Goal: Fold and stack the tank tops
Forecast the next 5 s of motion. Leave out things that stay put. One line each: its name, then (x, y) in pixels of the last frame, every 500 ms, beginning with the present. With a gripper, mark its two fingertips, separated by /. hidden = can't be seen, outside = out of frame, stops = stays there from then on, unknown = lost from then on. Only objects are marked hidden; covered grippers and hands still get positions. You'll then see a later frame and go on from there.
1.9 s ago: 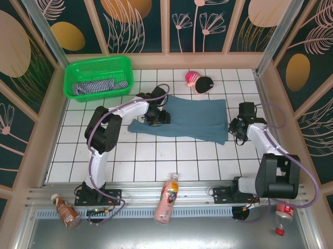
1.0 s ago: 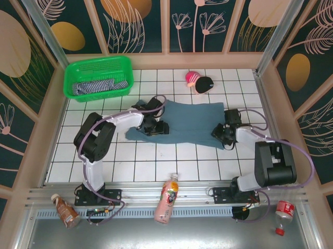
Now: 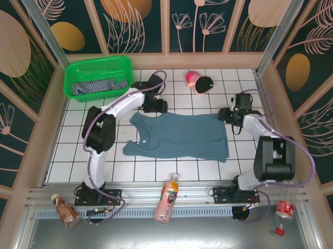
robot's left gripper: (153, 111)/(164, 111) (160, 110)/(168, 111) (164, 112)/(167, 112) (166, 111)/(167, 111) (166, 112)/(166, 112) (164, 113)/(164, 113) (165, 123)/(165, 123) (163, 129)/(163, 129) (160, 135)/(164, 136) (158, 131)/(166, 133) (140, 113)/(150, 113)
robot's right gripper: (221, 116)/(230, 119) (218, 112)/(226, 114) (218, 114)/(224, 116) (217, 112)/(219, 113) (220, 112)/(220, 113) (222, 117)/(222, 117) (225, 123)/(225, 123) (223, 129)/(223, 129) (223, 135)/(225, 135) (224, 140)/(231, 136) (216, 125)/(225, 121)

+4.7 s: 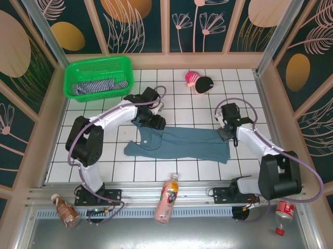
blue tank top: (180, 143) (180, 143) (180, 143) (180, 143) (180, 143) (180, 143) (180, 143) (180, 143) (180, 143) (180, 140) (175, 132)
robot's left gripper: (153, 126)/(162, 128) (136, 112)/(147, 112) (135, 117)/(140, 117) (137, 116)/(137, 116) (132, 128)/(132, 128) (125, 129)/(127, 129) (122, 129)/(131, 131) (125, 130)/(137, 129) (148, 141)/(157, 139) (152, 129)/(159, 129) (160, 105)/(167, 106)
robot's right gripper: (224, 134)/(233, 130) (212, 126)/(220, 123) (211, 131)/(219, 128) (211, 137)/(219, 134) (211, 138)/(219, 135) (212, 138)/(220, 135) (210, 136)/(218, 132) (206, 135)/(213, 130) (206, 135)/(212, 130) (203, 143)/(209, 136) (192, 154)/(196, 147)

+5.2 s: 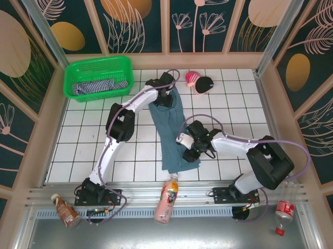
blue tank top: (172, 129) (171, 125) (170, 123) (170, 123) (170, 123) (170, 124) (169, 121) (169, 116) stops
robot's left gripper: (161, 103)/(168, 104) (161, 97)/(169, 99) (160, 91)/(170, 94) (149, 93)/(161, 96) (141, 101)/(154, 104) (131, 109)/(145, 112) (129, 108)/(144, 110) (127, 106)/(142, 108) (132, 117)/(146, 117) (145, 127)/(156, 126) (150, 131)/(158, 130)
robot's right gripper: (186, 157)/(190, 150) (179, 157)/(182, 149) (179, 163)/(180, 153) (174, 162)/(174, 152) (172, 159)/(172, 155) (172, 159)/(173, 158) (171, 134)/(171, 133) (168, 119)/(168, 118) (167, 117)/(168, 115) (173, 108)/(176, 103) (177, 116)/(180, 112)

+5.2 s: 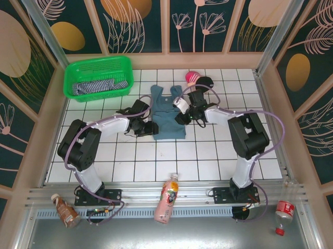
blue tank top: (169, 115) (169, 115) (169, 115) (169, 116) (169, 117) (166, 133) (165, 139) (165, 134) stops
robot's left gripper: (149, 133)/(157, 132) (144, 134)/(154, 133) (135, 128)/(148, 126) (134, 129)/(147, 127) (132, 130)/(144, 128) (130, 128)/(143, 127) (130, 127)/(143, 125) (127, 128)/(141, 127) (135, 127)/(146, 125) (152, 128)/(161, 126) (152, 129)/(160, 128)
robot's right gripper: (176, 119)/(179, 115) (178, 117)/(183, 112) (172, 145)/(174, 133) (170, 140)/(171, 130) (171, 138)/(171, 136) (167, 150)/(167, 148) (166, 139)/(166, 137) (167, 121)/(167, 119) (167, 119)/(169, 113) (174, 121)/(179, 116) (173, 136)/(179, 133)

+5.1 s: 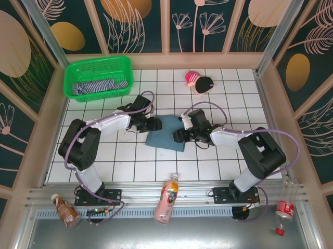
blue tank top: (166, 133) (167, 133) (167, 133) (172, 131) (203, 121) (221, 110) (234, 100) stops
striped tank top: (99, 87) (99, 87) (99, 87) (99, 87) (99, 87) (99, 87) (99, 87) (99, 87) (100, 87) (101, 86) (106, 82)
robot's left gripper: (151, 129)/(160, 128) (140, 123)/(151, 122) (136, 123)/(148, 122) (135, 126)/(147, 124) (136, 123)/(149, 121) (137, 116)/(149, 114) (132, 110)/(145, 109) (119, 97)/(133, 97) (82, 87)/(97, 86) (88, 85)/(101, 83) (98, 84)/(99, 83)
robot's right gripper: (174, 136)/(180, 134) (179, 131)/(188, 132) (178, 137)/(186, 138) (180, 135)/(183, 135) (219, 126)/(221, 126) (243, 113)/(245, 113) (245, 103)/(251, 103) (243, 101)/(254, 103) (232, 94)/(248, 97) (203, 100)/(219, 101) (200, 104)/(216, 105)

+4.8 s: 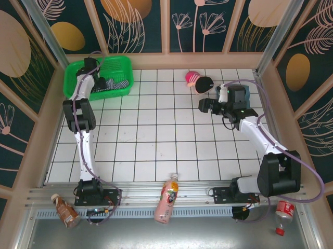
striped tank top: (101, 86) (112, 75) (126, 73) (151, 101) (165, 119) (165, 119) (165, 118) (165, 117) (170, 107) (177, 95) (180, 101)
robot's left gripper: (95, 88)/(103, 87) (94, 67)/(94, 67) (128, 63)/(129, 63) (160, 104)/(163, 103) (148, 103)/(158, 100) (147, 114)/(159, 112) (144, 111)/(153, 111) (149, 107)/(150, 108) (139, 91)/(140, 91) (132, 87)/(133, 87) (141, 91)/(141, 92)
robot's right gripper: (201, 104)/(216, 105) (200, 103)/(215, 104) (197, 101)/(211, 102) (196, 119)/(209, 118) (193, 132)/(203, 133) (186, 121)/(195, 122) (189, 121)/(191, 121) (189, 121)/(189, 121) (206, 100)/(206, 100) (227, 80)/(227, 80) (240, 65)/(240, 65)

